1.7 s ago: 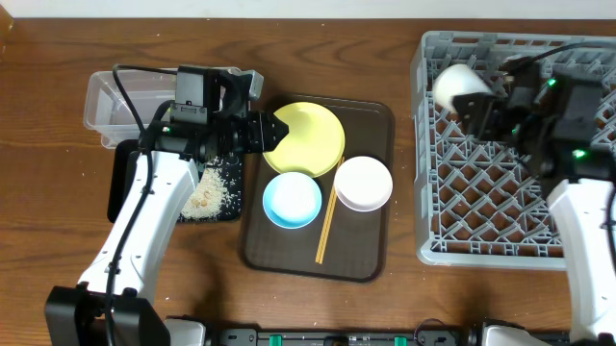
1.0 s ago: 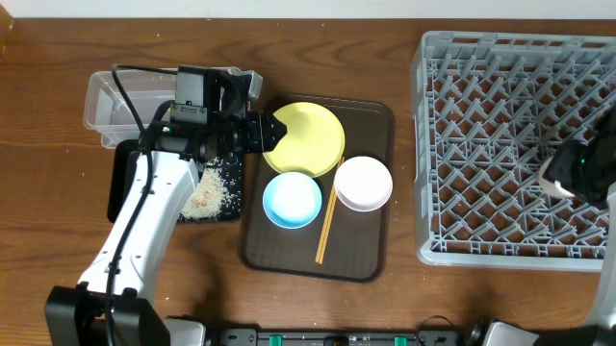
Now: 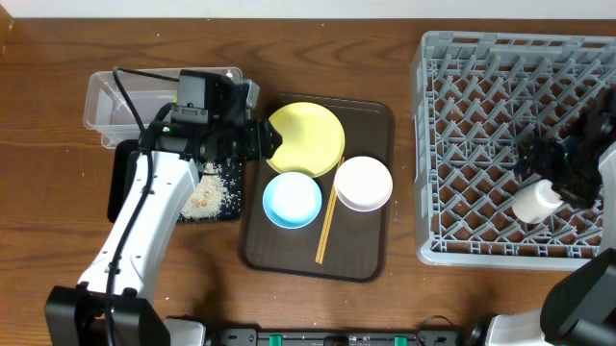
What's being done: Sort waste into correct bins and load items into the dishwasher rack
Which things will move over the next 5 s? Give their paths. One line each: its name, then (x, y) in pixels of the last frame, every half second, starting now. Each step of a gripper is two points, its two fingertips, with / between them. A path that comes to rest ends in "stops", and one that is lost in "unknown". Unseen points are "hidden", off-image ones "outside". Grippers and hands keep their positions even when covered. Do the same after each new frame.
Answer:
pale pink bowl: (363, 184) (363, 184) (363, 181) (362, 178) (374, 133) (451, 47) (484, 37) (479, 44) (472, 51) (478, 44) (477, 44)
robot's left gripper: (260, 141)/(281, 140) (221, 162)/(246, 157) (215, 162)/(242, 156) stops
robot's right gripper: (516, 167)/(559, 193) (434, 112)/(472, 110) (372, 152)/(395, 141) (383, 167)/(383, 167) (396, 127)/(396, 127) (504, 26)/(504, 26) (519, 47)/(519, 47) (501, 52)/(501, 52) (492, 66)/(492, 66) (500, 50)/(500, 50) (494, 54)/(494, 54)

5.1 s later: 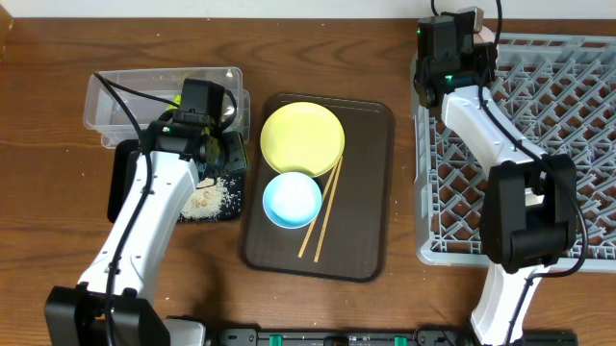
pale pink bowl: (476, 44) (481, 43) (473, 50) (461, 72) (456, 89) (456, 90) (456, 90) (456, 90) (456, 90) hidden (456, 90)
light blue bowl: (292, 200) (292, 200) (292, 200) (292, 200) (292, 200) (291, 200) (291, 201) (292, 199) (296, 191) (359, 110) (489, 40)
robot's left gripper: (214, 163)/(242, 156) (214, 163)/(242, 157) (214, 163)/(242, 157) (214, 163)/(242, 157) (213, 163)/(243, 156) (206, 167)/(237, 158) (176, 176)/(207, 161) stops
robot's right gripper: (495, 53)/(495, 53) (500, 43)/(500, 43) (488, 59)/(488, 59) (449, 86)/(464, 81) (425, 87)/(456, 83) (350, 119)/(380, 112) (309, 175)/(333, 165) (312, 192)/(315, 191) (315, 187)/(315, 187) (381, 89)/(381, 89) (539, 23)/(539, 23)

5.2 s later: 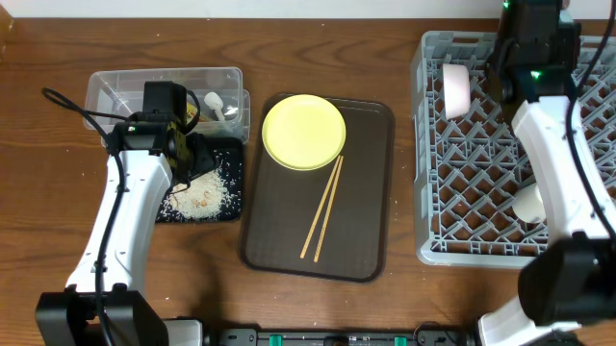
light blue bowl: (549, 29) (548, 67) (533, 67) (531, 65) (528, 63) hidden hidden (495, 86) stops
robot's right gripper: (571, 36)/(571, 36) (564, 66)/(564, 66) (548, 66)/(548, 66) (561, 55)/(561, 55) (543, 65)/(543, 65) (515, 81)/(517, 81) (501, 79)/(523, 81) (406, 100)/(433, 101) (329, 170)/(353, 166) (322, 203)/(344, 197) (327, 206)/(349, 200)

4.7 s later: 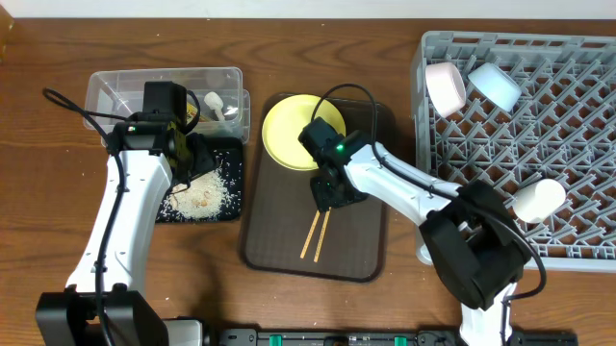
wooden chopstick: (329, 210) (342, 212) (354, 214) (364, 210) (383, 178) (429, 157) (441, 168) hidden hidden hidden hidden
wooden chopstick: (321, 207) (321, 207) (321, 207) (321, 208) (321, 208) (321, 208) (321, 208) (321, 208) (327, 209) (337, 211) (346, 212)
robot's right gripper: (323, 204)/(345, 198) (334, 206)/(356, 201) (347, 199)/(356, 198) (366, 185)/(366, 185) (375, 164)/(375, 164) (442, 131)/(442, 131) (446, 141)/(451, 141) (430, 128)/(447, 128) (329, 145)/(351, 139) (318, 193)/(337, 188) (343, 189)/(344, 189)

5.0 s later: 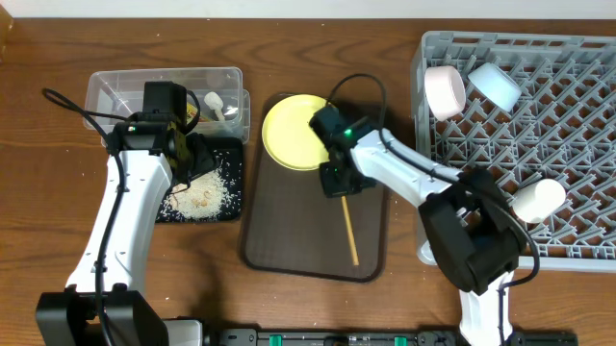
wooden chopstick: (346, 212) (396, 176) (437, 151) (442, 171) (441, 181) stops
yellow plate: (303, 132) (303, 132) (303, 132) (303, 132) (303, 132) (303, 132) (311, 129) (352, 113) (393, 98) (432, 90) (465, 110)
robot's right gripper: (343, 189)/(344, 189) (382, 157)/(382, 157) (447, 128)/(447, 128) (443, 147)/(445, 147) (432, 139)/(449, 139) (370, 95)/(395, 91) (334, 130)/(353, 126) (347, 133)/(347, 133) (381, 111)/(381, 111) (507, 71)/(507, 71) (554, 97)/(554, 97)

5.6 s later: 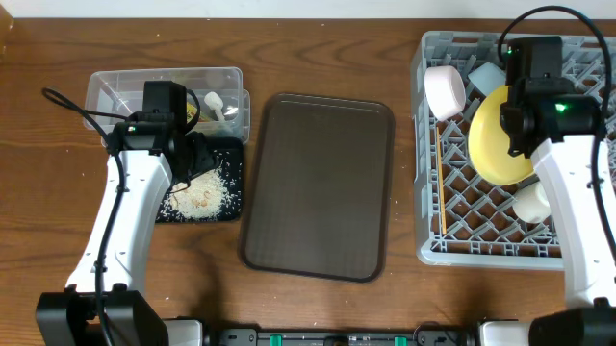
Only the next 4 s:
yellow plate: (504, 135) (496, 137) (487, 139) (480, 141) stops
robot's left gripper: (176, 176)/(207, 160) (176, 176)/(207, 159) (176, 175)/(207, 159) (171, 184)/(211, 165) (177, 186)/(219, 172) (173, 204)/(219, 190) stops
robot's right gripper: (551, 110)/(551, 110) (492, 117)/(515, 110) (464, 92)/(512, 91) (491, 99)/(543, 113) (466, 136)/(514, 149) (457, 160)/(505, 171) stops

